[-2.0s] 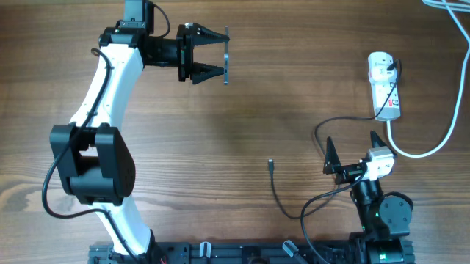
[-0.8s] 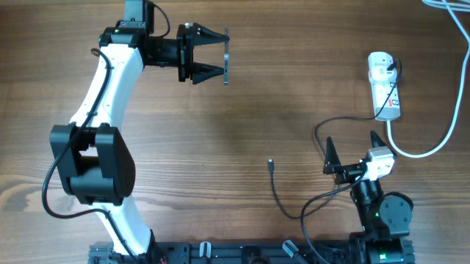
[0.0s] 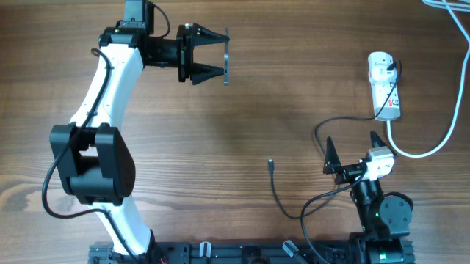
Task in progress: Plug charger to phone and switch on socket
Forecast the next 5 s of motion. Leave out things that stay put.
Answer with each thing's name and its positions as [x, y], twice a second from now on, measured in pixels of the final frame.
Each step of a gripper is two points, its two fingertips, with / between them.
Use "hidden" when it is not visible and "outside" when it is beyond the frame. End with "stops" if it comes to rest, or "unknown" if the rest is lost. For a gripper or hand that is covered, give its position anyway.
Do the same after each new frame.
blue-screen smartphone: [226, 56] [226, 57] [226, 57] [226, 57] [227, 58] [232, 62] [234, 63] stops
robot's left gripper: [226, 69]/[227, 42] [226, 70]/[227, 43] [226, 69]/[227, 43] [226, 70]/[227, 43] [226, 71]/[227, 44] [233, 75]/[235, 48] stops
robot's right gripper: [330, 138]/[370, 132] [330, 138]/[370, 132] [330, 138]/[370, 132] [330, 138]/[370, 132] [330, 138]/[370, 132] [330, 138]/[370, 132] [330, 138]/[370, 132] [330, 138]/[370, 132] [332, 137]/[372, 132] [327, 137]/[364, 129] [349, 131]/[386, 116]

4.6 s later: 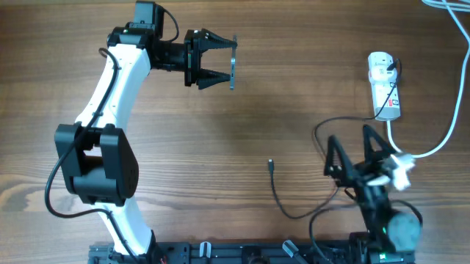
blue-screen smartphone: [234, 63] [237, 65] [240, 67] [244, 69] hidden hidden hidden hidden hidden hidden hidden
robot's left gripper: [233, 75]/[235, 48] [233, 75]/[235, 48] [234, 75]/[235, 48] [242, 82]/[247, 55] [243, 82]/[247, 55] [243, 82]/[247, 55] [243, 82]/[247, 55] [243, 82]/[247, 55] [243, 82]/[247, 55] [242, 86]/[248, 45] [244, 77]/[247, 54]
robot's right gripper: [332, 137]/[365, 126] [348, 124]/[387, 108] [311, 104]/[328, 90] [251, 95]/[295, 89] [229, 83]/[267, 82] [230, 73]/[256, 74] [234, 71]/[255, 72] [236, 68]/[252, 69] [244, 67]/[247, 67] [243, 63]/[245, 63] [251, 60]/[252, 62]

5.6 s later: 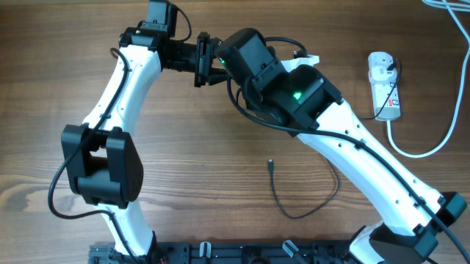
blue-screen smartphone: hidden hidden hidden [221, 65] [216, 76] [216, 80] [217, 81] [217, 81] [217, 81] [217, 82] [221, 79]
robot's left gripper: [244, 74]/[246, 56] [245, 66]/[245, 63] [243, 65]/[243, 65] [219, 66]/[219, 65] [207, 77]/[207, 76] [214, 81]/[214, 81] stops
robot's right gripper: [254, 65]/[254, 66] [251, 63]/[252, 70] [254, 44]/[280, 81] [293, 104]/[338, 116] [274, 155]/[300, 156] [262, 171]/[284, 170] [265, 178]/[280, 177] [268, 177]/[276, 177] [271, 175]/[276, 175] stops

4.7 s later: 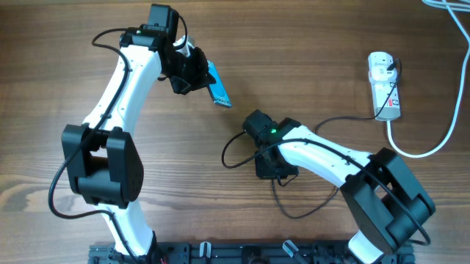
blue-screen smartphone: [217, 83] [223, 76] [241, 65] [256, 55] [256, 54] [261, 56] [266, 59] [266, 59] [262, 58] stops
black charger cable plug: hidden hidden hidden [261, 152] [260, 154] [259, 147] [263, 126] [264, 111] [260, 109] [256, 108] [256, 108]
robot's left gripper: [213, 83]/[214, 82] [223, 76]/[223, 76] [238, 65]/[239, 64] [255, 54]/[255, 54] [254, 54]/[254, 54] [259, 57]/[259, 57] [266, 61]/[266, 61] [260, 61]/[260, 61] [258, 61]/[258, 61] stops
robot's right gripper: [272, 174]/[274, 174] [273, 174]/[273, 174] [261, 165]/[261, 165] [263, 164]/[263, 164] [261, 170]/[262, 170] [260, 158]/[261, 158] [266, 129]/[266, 129] [265, 123]/[265, 123] [258, 122]/[258, 122] stops

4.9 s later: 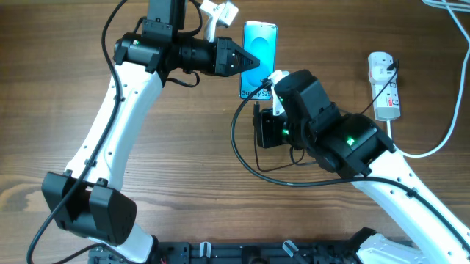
blue-screen smartphone: [258, 60] [261, 62] [260, 61] [259, 61] [259, 61] [259, 61] [258, 61] [257, 59] [255, 58] [253, 57] [248, 62]
black charger cable plug: [256, 108] [256, 107] [255, 106] [254, 106] [254, 106] [255, 106] [254, 105] [254, 105] [252, 104] [250, 103] [245, 106]
robot's right gripper: [256, 120]/[257, 120] [255, 120]/[255, 119] [254, 119]/[255, 119] [254, 119]/[254, 119] [254, 119]/[254, 119] [255, 118]/[255, 118] [254, 117]/[255, 117] [256, 116]/[256, 116] [253, 111]/[253, 111] [255, 97]/[257, 97] [258, 100]/[289, 97]

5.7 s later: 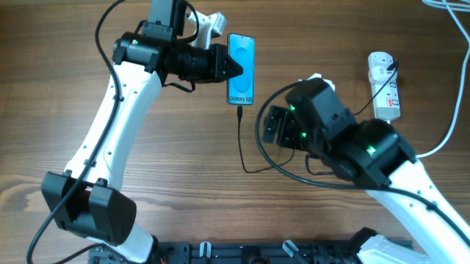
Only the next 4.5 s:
blue-screen smartphone: [241, 69] [232, 79] [237, 91] [239, 99] [239, 103] [240, 104] [237, 107] [234, 111] stops
black charger cable plug: [239, 111] [232, 119] [236, 128] [238, 132] [237, 134] [238, 134] [236, 137] [234, 141] stops
robot's left gripper: [240, 71]/[240, 71] [230, 81]/[231, 81] [239, 94]/[239, 94] [240, 100]/[241, 100] [240, 105]/[240, 105] [240, 106]/[241, 106] [236, 108]/[241, 107] [224, 113]/[237, 111] [215, 116]/[242, 112] [183, 84]/[218, 75]
robot's right gripper: [266, 120]/[307, 128] [262, 125]/[302, 132] [267, 130]/[308, 137] [269, 132]/[310, 139] [269, 132]/[310, 139] [268, 133]/[309, 139] [268, 134]/[309, 141] [270, 138]/[311, 144] stops

